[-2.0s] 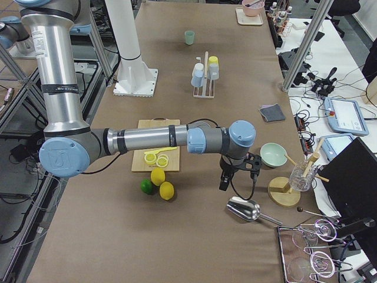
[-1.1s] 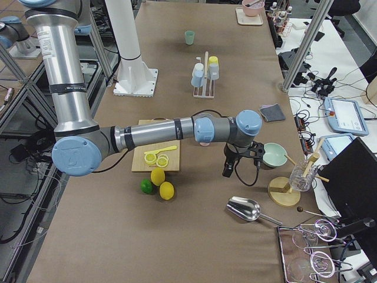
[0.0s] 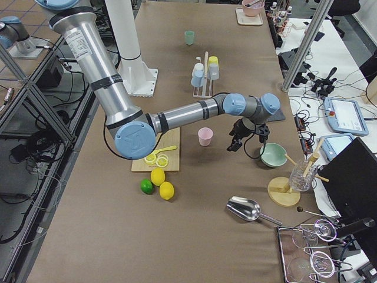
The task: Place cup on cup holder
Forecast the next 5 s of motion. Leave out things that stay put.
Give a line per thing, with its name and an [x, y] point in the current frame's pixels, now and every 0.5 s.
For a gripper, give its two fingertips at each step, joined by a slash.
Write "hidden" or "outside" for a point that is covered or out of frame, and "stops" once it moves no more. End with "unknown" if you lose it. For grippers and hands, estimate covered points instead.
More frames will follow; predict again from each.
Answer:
robot's left gripper: outside outside [225, 4]/[227, 13] [217, 14]/[218, 22] [213, 22]/[215, 29] [206, 29]/[208, 35] [203, 29]/[204, 36] [198, 31]/[199, 38] [195, 32]/[196, 39] [190, 32]/[190, 38] [188, 32]/[188, 38]
robot's right gripper: [230, 136]/[228, 151] [229, 130]/[228, 143] [227, 128]/[229, 142] [220, 127]/[220, 141] [215, 130]/[216, 142] [212, 131]/[213, 144] [211, 131]/[211, 143] [209, 132]/[210, 144] [210, 131]/[211, 143] [210, 133]/[211, 145] [209, 135]/[210, 147]

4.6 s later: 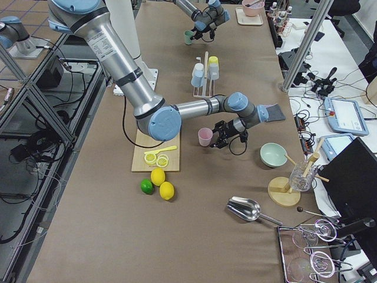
pink cup: [205, 137] [205, 137] [205, 137] [205, 137] [205, 137] [205, 137] [205, 137] [205, 137] [215, 128] [224, 116] [232, 104]
mint green cup: [189, 38] [189, 38] [189, 38] [187, 37] [186, 35] [193, 32] [203, 26] [217, 13] [230, 7] [237, 4] [240, 4]
robot's left gripper: [189, 32]/[189, 38] [188, 32]/[188, 39] [188, 34]/[188, 40] [184, 36]/[184, 41] [184, 36]/[184, 41] [188, 35]/[188, 40] [202, 27]/[203, 32] [217, 16]/[220, 19] [234, 10]/[237, 11] [249, 5]/[251, 5] [247, 1]/outside
robot's right gripper: [210, 134]/[210, 146] [210, 135]/[210, 148] [210, 135]/[210, 147] [208, 135]/[209, 147] [206, 135]/[206, 146] [205, 135]/[205, 146] [203, 136]/[203, 146] [203, 136]/[203, 146] [213, 129]/[214, 139] [224, 117]/[225, 129] [232, 98]/[234, 110]

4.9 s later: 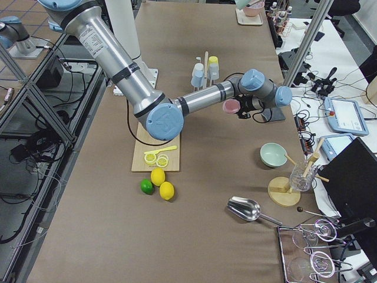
pink cup: [232, 106] [234, 96] [237, 86] [234, 83] [232, 80] [231, 74] [228, 69] [222, 66] [218, 65] [215, 66] [215, 73]
mint green cup: [242, 1] [231, 14] [221, 26] [210, 37] [202, 46] [201, 48] [200, 50] [200, 51] [199, 55] [197, 62] [197, 62]
robot's left gripper: [249, 0]/outside [239, 4]/[235, 1] [228, 25]/[221, 24] [219, 37]/[212, 37] [207, 43]/[201, 43] [206, 44]/[199, 45] [206, 46]/[200, 47] [206, 48]/[200, 49] [207, 46]/[199, 48] [211, 37]/[202, 40] [237, 13]/[233, 20]
robot's right gripper: [231, 101]/[233, 113] [235, 87]/[239, 98] [233, 80]/[241, 86] [230, 82]/[241, 83] [225, 78]/[236, 76] [225, 72]/[236, 68] [221, 67]/[233, 63] [215, 63]/[226, 59] [211, 64]/[221, 60] [209, 63]/[219, 59] [207, 64]/[217, 60]

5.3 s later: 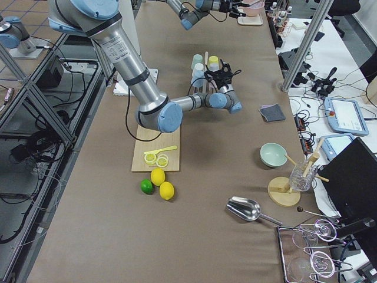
robot's left gripper: [247, 6]/[246, 15] [245, 9]/[244, 19] [231, 8]/[230, 18] [218, 5]/[215, 12] [205, 1]/[202, 7] outside/[199, 5] [202, 1]/[201, 7] stops
robot's right gripper: [206, 64]/[220, 60] [213, 58]/[228, 53] [222, 56]/[236, 54] [233, 64]/[237, 73] [246, 70]/[239, 83] [234, 88]/[224, 101] [214, 113]/[209, 127] [201, 133]/[202, 149] [198, 144]/[200, 160] [198, 156]/[199, 173] [196, 163]/[196, 179]

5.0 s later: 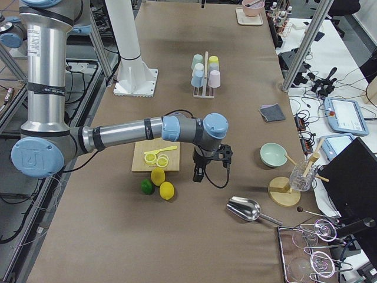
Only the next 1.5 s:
robot's right gripper: [196, 163]/[195, 180] [196, 170]/[195, 186] [199, 174]/[197, 191] [204, 173]/[202, 191]

